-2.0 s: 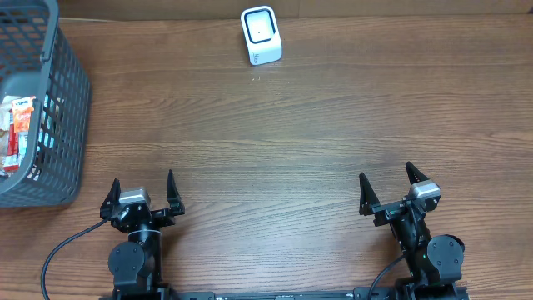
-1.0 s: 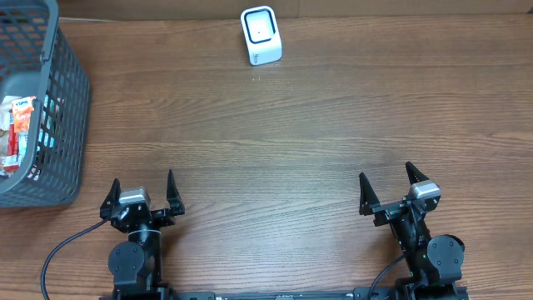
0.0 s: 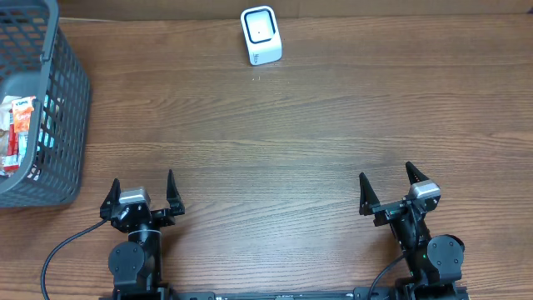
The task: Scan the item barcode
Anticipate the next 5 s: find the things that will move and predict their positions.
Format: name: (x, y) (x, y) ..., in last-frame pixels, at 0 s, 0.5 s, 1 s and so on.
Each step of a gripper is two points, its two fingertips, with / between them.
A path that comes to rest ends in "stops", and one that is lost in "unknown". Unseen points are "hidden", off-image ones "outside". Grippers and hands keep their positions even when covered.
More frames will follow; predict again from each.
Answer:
robot's left gripper: (121, 179)/(167, 173) (121, 179)/(167, 173) (121, 179)/(167, 173) (121, 179)/(167, 173) (121, 179)/(167, 173) (128, 179)/(174, 176) (78, 188)/(143, 186) outside/(86, 216) outside/(81, 49) (59, 32)/(123, 44) outside/(17, 78)

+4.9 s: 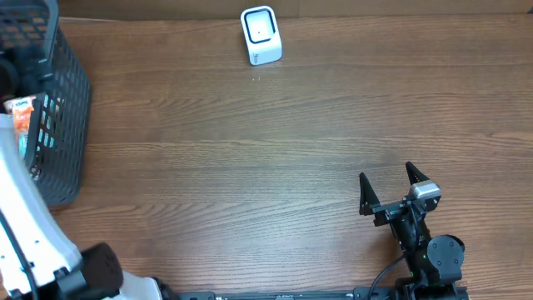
teal packet: (30, 136) (30, 136) (30, 136) (30, 136) (30, 136) (30, 136) (30, 136) (27, 122) (5, 93) hidden hidden
robot's left gripper: outside/(34, 69) outside/(10, 93) outside/(33, 106) (9, 129)/(49, 111) (25, 136)/(62, 120) (32, 139)/(64, 124) (38, 137)/(59, 127) (32, 131)/(52, 121) outside/(14, 90) outside (13, 94)/(42, 80)

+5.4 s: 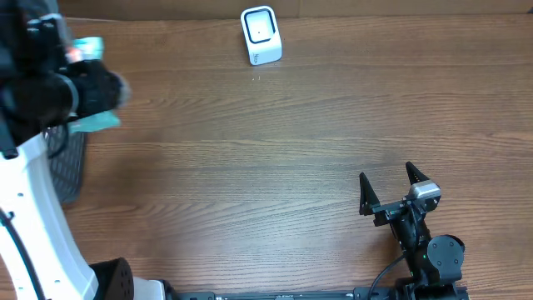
teal packet: (90, 84) (192, 102) (263, 117) (312, 131) (326, 139) (323, 152) (322, 157) stops
small orange packet: (75, 69) (188, 88) hidden hidden hidden hidden hidden hidden hidden (321, 152) (321, 152)
robot's left gripper: (90, 93)/(119, 84) (189, 105)/(220, 104) (252, 125)/(279, 124) (298, 145)/(322, 144) (312, 148)/(335, 146) (311, 162)/(332, 161) (306, 170)/(336, 169) (300, 171)/(341, 170) (302, 161)/(344, 163) (303, 152)/(345, 155) (318, 148)/(339, 151)

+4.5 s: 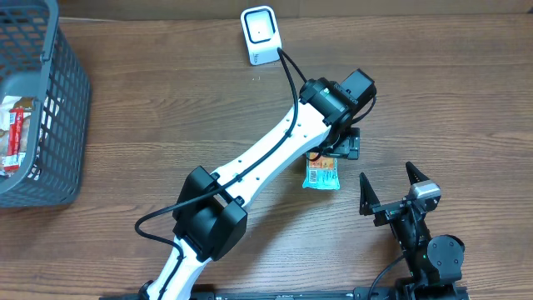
robot's left gripper: (303, 152)/(345, 155) (318, 148)/(339, 151) (323, 149)/(335, 151) (332, 149)/(347, 152) (322, 151)/(335, 154) (196, 47)/(238, 44) outside/(11, 37) outside outside/(23, 116) (12, 144)/(51, 131) (26, 142)/(38, 138)

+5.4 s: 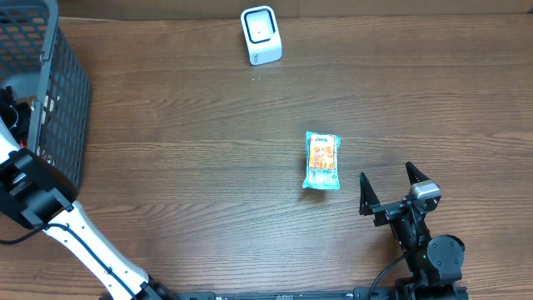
white and brown snack pouch: (15, 136) (19, 107) (23, 79) (122, 94) (197, 141) (206, 159) (203, 169) stops
red stick pack: (13, 140) (17, 117) (21, 95) (118, 104) (194, 144) (206, 161) (204, 171) stops
robot's left gripper: (31, 136)/(32, 136) outside outside (130, 97)/(133, 96) (203, 143)/(205, 143) (204, 174)/(218, 169) (196, 175)/(226, 167) (193, 140)/(230, 134) (242, 131)/(283, 126) (288, 148)/(319, 149) (308, 152)/(335, 155)

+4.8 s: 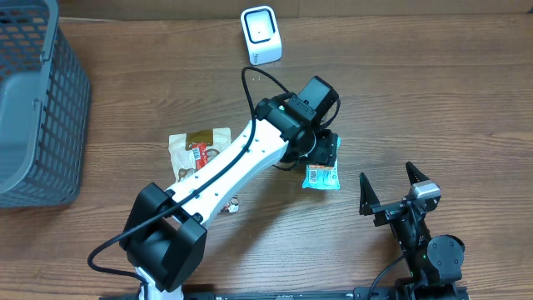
small orange packet: (321, 152) (321, 152) hidden hidden hidden hidden hidden (276, 160) (265, 162) stops
robot's left gripper: (303, 156)/(332, 158) (312, 153)/(336, 156) (311, 145)/(332, 148) (325, 150)/(343, 155) (324, 152)/(339, 156) (326, 157)/(328, 158) (323, 155)/(324, 155) (276, 142)/(276, 142) (287, 140)/(306, 140) (330, 154)/(357, 159) (316, 152)/(349, 157)

